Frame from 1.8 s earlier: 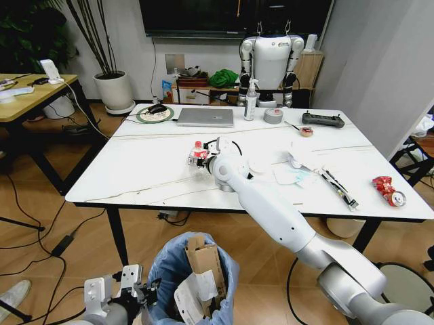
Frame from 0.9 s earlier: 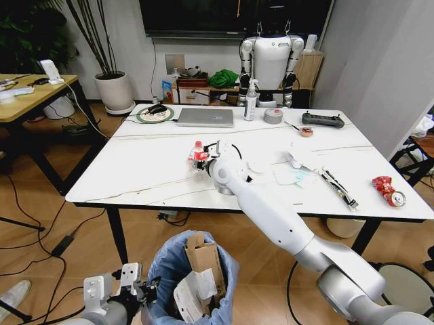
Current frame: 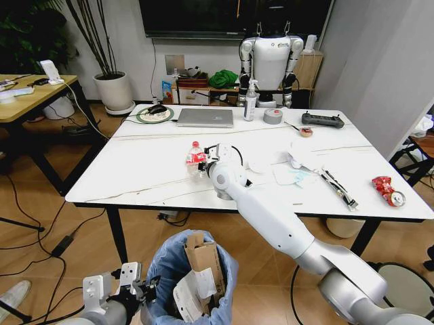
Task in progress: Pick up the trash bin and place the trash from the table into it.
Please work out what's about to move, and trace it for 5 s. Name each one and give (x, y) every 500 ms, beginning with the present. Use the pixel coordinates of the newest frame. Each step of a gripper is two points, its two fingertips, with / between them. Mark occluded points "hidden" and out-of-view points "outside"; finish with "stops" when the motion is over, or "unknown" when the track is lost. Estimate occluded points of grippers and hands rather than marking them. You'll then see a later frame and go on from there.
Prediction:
trash bin with blue liner: (191, 282) (192, 280) (192, 278) (192, 278) (187, 277) (185, 275) (185, 276) (186, 277) stops
clear plastic cola bottle: (197, 162) (197, 172) (197, 182) (190, 198) (178, 229) (180, 256) (180, 268) (180, 270) stops
robot's left gripper: (159, 278)/(159, 278) (160, 275)/(161, 275) (160, 272)/(161, 272) (159, 270)/(159, 270) (156, 269)/(156, 269) (154, 268)/(155, 268) (155, 269)/(155, 269) (154, 273)/(154, 273) stops
robot's right gripper: (205, 166)/(205, 166) (201, 153)/(201, 153) (202, 156)/(202, 156) (201, 193)/(201, 193) (190, 227)/(190, 227) (191, 234)/(186, 239) (213, 199)/(194, 212) (287, 172)/(262, 170) (303, 168)/(279, 165) (299, 178)/(284, 177) (294, 179)/(290, 179)

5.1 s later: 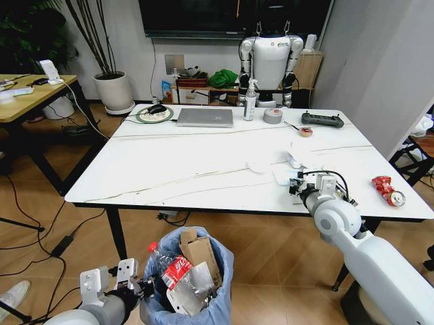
light blue face mask: (294, 177) (294, 177) (293, 177) (292, 177) (291, 179) (264, 195) (220, 220) (199, 246) (192, 270) (190, 281) (191, 282)
robot's right gripper: (293, 179)/(291, 179) (292, 182)/(292, 182) (302, 175)/(294, 175) (310, 182)/(291, 180) (303, 180)/(298, 180) (282, 170)/(282, 170) (221, 187)/(221, 187) (205, 238)/(205, 238) (207, 229)/(199, 246) (264, 171)/(240, 176) (276, 162)/(254, 159)

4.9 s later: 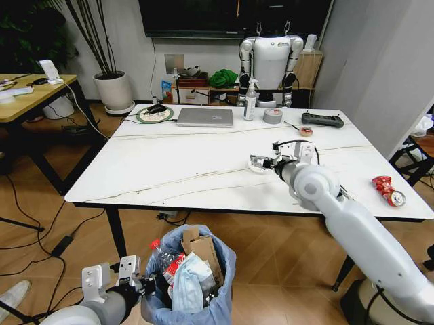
clear plastic cola bottle: (180, 271) (181, 271) (182, 267) (183, 265) (183, 264) (183, 264) (182, 263) (181, 262) (179, 261) stops
light blue face mask: (191, 282) (191, 282) (193, 279) (193, 277) (193, 276) (193, 275) (193, 273) (192, 271) (189, 272) stops
white round cup lid: (258, 165) (258, 165) (258, 165) (263, 163) (265, 161) (250, 169) (215, 192) (180, 215) (175, 236) (177, 247) (175, 256)
robot's left gripper: (158, 273)/(158, 273) (158, 273)/(158, 273) (160, 270)/(161, 270) (161, 266)/(161, 266) (161, 265)/(161, 265) (162, 264)/(162, 264) (162, 260)/(162, 260) (160, 261)/(160, 261) (156, 263)/(156, 262) stops
robot's right gripper: (277, 157)/(253, 156) (282, 165)/(261, 161) (277, 168)/(261, 165) (272, 167)/(269, 166) (272, 165)/(272, 165) (261, 146)/(261, 146) (220, 163)/(220, 163) (187, 198)/(187, 198) (182, 223)/(182, 224) (184, 231)/(184, 232) (190, 221)/(182, 242)

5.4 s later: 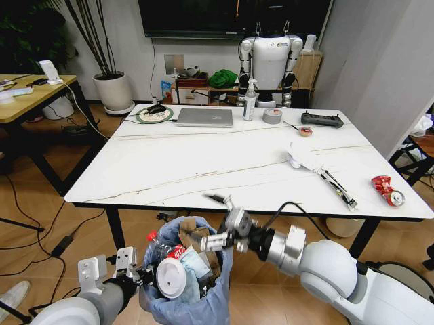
light blue face mask: (189, 274) (189, 274) (189, 277) (190, 280) (190, 283) (190, 283) (189, 284) (189, 283) (190, 282) stops
white round cup lid: (171, 278) (171, 278) (172, 281) (172, 284) (172, 287) (171, 287) (171, 288) (171, 287) (171, 286) stops
long black and white wrapper: (338, 188) (338, 188) (338, 188) (314, 188) (295, 188) (295, 188) (295, 188) (294, 187) (292, 187) (281, 179) (253, 178)
crumpled white tissue: (302, 158) (302, 158) (302, 158) (280, 158) (263, 158) (263, 158) (263, 158) (263, 158) (263, 157) (262, 158) (260, 160)
crushed red soda can: (388, 191) (388, 191) (388, 191) (364, 191) (344, 190) stops
robot's left gripper: (155, 264)/(156, 264) (155, 264)/(155, 264) (155, 266)/(156, 266) (156, 270)/(156, 270) (156, 272)/(156, 272) (154, 274)/(154, 274) (155, 272)/(155, 272) (156, 269)/(157, 269) stops
robot's right gripper: (210, 189)/(189, 218) (266, 163)/(237, 173) (297, 178)/(266, 179) (311, 176)/(279, 175) (309, 175)/(278, 176) (295, 178)/(269, 176) (297, 185)/(272, 183) (294, 187)/(279, 187) (289, 189)/(287, 189) (286, 181)/(286, 181) (242, 177)/(241, 177)

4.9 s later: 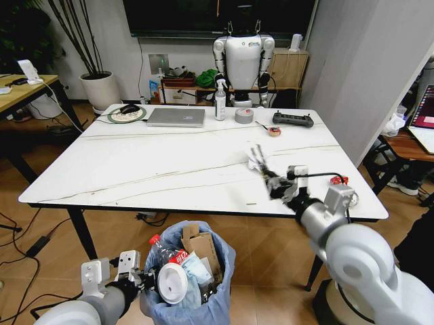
long black and white wrapper: (266, 169) (200, 211) (192, 232) (184, 256) (181, 266) stops
crumpled white tissue: (260, 160) (260, 160) (260, 160) (260, 160) (260, 160) (260, 160) (260, 160) (261, 157) (264, 148) (248, 146) (208, 172)
robot's right gripper: (262, 172)/(262, 172) (202, 219)/(201, 219) (201, 241)/(201, 241) (204, 236)/(193, 249) (261, 178)/(237, 183) (271, 149)/(248, 149) (258, 156)/(237, 155) (266, 163)/(253, 163) (263, 157)/(261, 157) (250, 142)/(249, 142) (202, 185)/(201, 185)

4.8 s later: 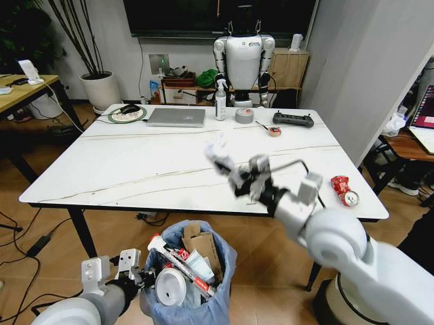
crumpled white tissue: (220, 154) (191, 200) (188, 224) (185, 247) (193, 257) stops
crushed red soda can: (344, 190) (344, 190) (344, 190) (344, 190) (344, 190) (344, 190) (326, 190) (307, 190) (305, 189) (307, 189) (309, 189)
robot's right gripper: (219, 162)/(219, 162) (193, 216)/(193, 216) (193, 235)/(193, 235) (194, 225)/(188, 242) (215, 185)/(194, 213) (292, 163)/(263, 166) (316, 174)/(285, 176) (323, 176)/(292, 176) (319, 191)/(292, 185) (318, 193)/(292, 187) (320, 197)/(295, 191)

